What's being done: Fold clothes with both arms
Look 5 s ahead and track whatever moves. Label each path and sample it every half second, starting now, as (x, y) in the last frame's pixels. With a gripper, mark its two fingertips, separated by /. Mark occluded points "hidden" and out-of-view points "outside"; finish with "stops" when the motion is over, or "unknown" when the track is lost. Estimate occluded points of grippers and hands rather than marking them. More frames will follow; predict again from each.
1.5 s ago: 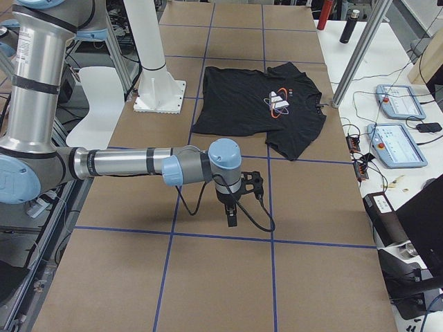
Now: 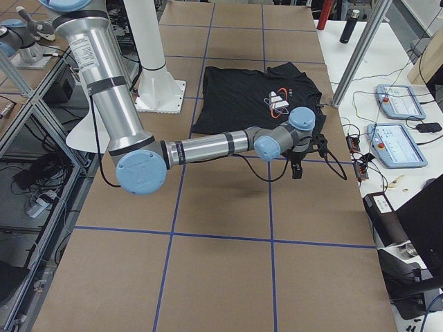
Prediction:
robot's right gripper: (292, 157)/(295, 175) (297, 147)/(300, 163) (295, 148)/(298, 162) (294, 153)/(295, 161) (293, 155)/(295, 163) (295, 156)/(295, 160) (296, 155)/(296, 156) (302, 137)/(302, 137) (302, 113)/(302, 114) (298, 106)/(298, 106) (294, 105)/(294, 106)

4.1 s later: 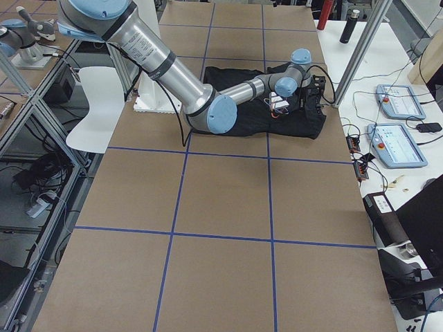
robot's left gripper: (280, 2)/(275, 7) (280, 2)/(275, 7) (280, 2)/(275, 7) (280, 5)/(275, 10) (283, 21)/(279, 25) (292, 36)/(290, 41) (294, 49)/(294, 55) (294, 54)/(294, 60) (296, 56)/(296, 63) (295, 58)/(295, 63) (292, 60)/(292, 65)
robot's right gripper: (302, 110)/(302, 110) (296, 106)/(296, 106) (293, 105)/(293, 105) (294, 97)/(293, 106) (293, 92)/(293, 103) (286, 109)/(288, 122) (281, 121)/(285, 136) stops

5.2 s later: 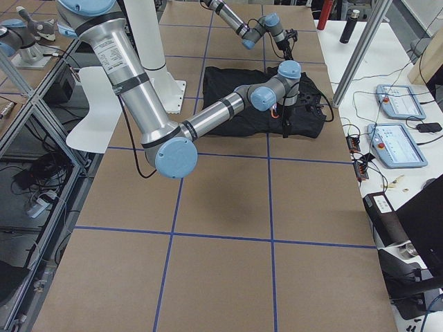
robot's left gripper: (292, 61)/(291, 65) (292, 62)/(292, 65) (292, 62)/(292, 64) (292, 63)/(292, 63) (295, 63)/(295, 63) (294, 74)/(294, 74) (288, 84)/(288, 84) (287, 87)/(287, 87) (286, 81)/(288, 85) (273, 69)/(274, 75) (257, 59)/(256, 63)
robot's right gripper: (281, 122)/(285, 137) (281, 123)/(285, 137) (281, 123)/(284, 137) (281, 123)/(284, 137) (281, 123)/(284, 137) (281, 123)/(284, 137) (281, 123)/(284, 137) (281, 123)/(284, 138) (281, 123)/(284, 137) (274, 116)/(275, 131) (246, 112)/(245, 126)

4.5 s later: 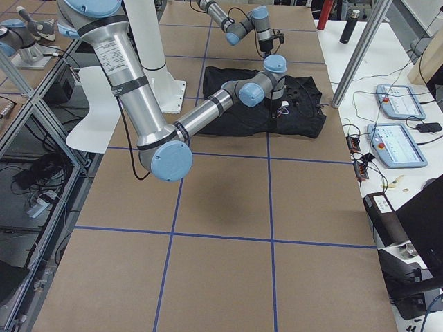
robot's left gripper: (272, 68)/(272, 74) (256, 58)/(255, 62) (234, 56)/(232, 60) (218, 61)/(216, 63) (212, 64)/(210, 66) (211, 66)/(209, 68) (210, 67)/(209, 69) (209, 69)/(208, 70) stops
robot's right gripper: (272, 115)/(273, 130) (243, 112)/(242, 126) (218, 114)/(216, 129) (211, 115)/(208, 130) stops

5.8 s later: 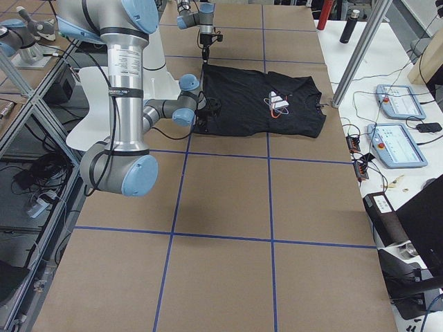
black printed T-shirt: (260, 103) (260, 103) (260, 103) (260, 103) (260, 103) (260, 103) (260, 103) (258, 103) (253, 101) (245, 100) (236, 98)
robot's left gripper: (206, 67)/(206, 67) (206, 67)/(206, 67) (206, 66)/(206, 66) (206, 66)/(206, 66) (206, 66)/(206, 66) (206, 66)/(206, 66) (206, 66)/(206, 66) (206, 65)/(206, 65) (203, 59)/(203, 59) (193, 48)/(193, 48) (186, 40)/(186, 40)
robot's right gripper: (211, 117)/(207, 131) (205, 121)/(201, 133) (198, 127)/(193, 138) (194, 127)/(191, 135) (192, 129)/(191, 132) (191, 130)/(190, 134) (191, 130)/(190, 133) (190, 132)/(190, 132) (186, 127)/(186, 127) (170, 113)/(170, 113) (159, 95)/(159, 95)

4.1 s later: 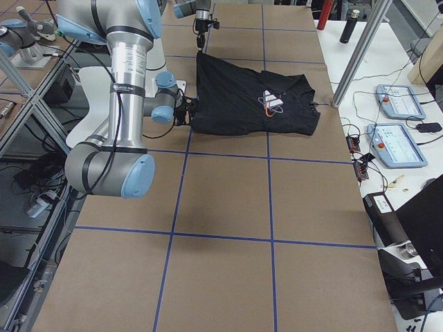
black printed T-shirt: (251, 101) (243, 99) (234, 97) (233, 97) (239, 98) (245, 99) (250, 99) (252, 99) stops
robot's left gripper: (201, 56)/(200, 56) (190, 46)/(190, 46) (186, 40)/(186, 40) (204, 48)/(204, 48) (229, 43)/(229, 43) (244, 39)/(244, 39) (258, 46)/(258, 46) (268, 51)/(268, 51) (275, 56)/(275, 56) (281, 63)/(281, 63) (282, 67)/(282, 67)
robot's right gripper: (184, 124)/(184, 124) (164, 106)/(164, 106) (162, 95)/(162, 95) (188, 96)/(188, 96) (210, 100)/(210, 100) (224, 104)/(224, 104) (242, 106)/(242, 106) (257, 107)/(257, 107) (266, 114)/(266, 114) (269, 125)/(269, 125) (271, 131)/(271, 131)

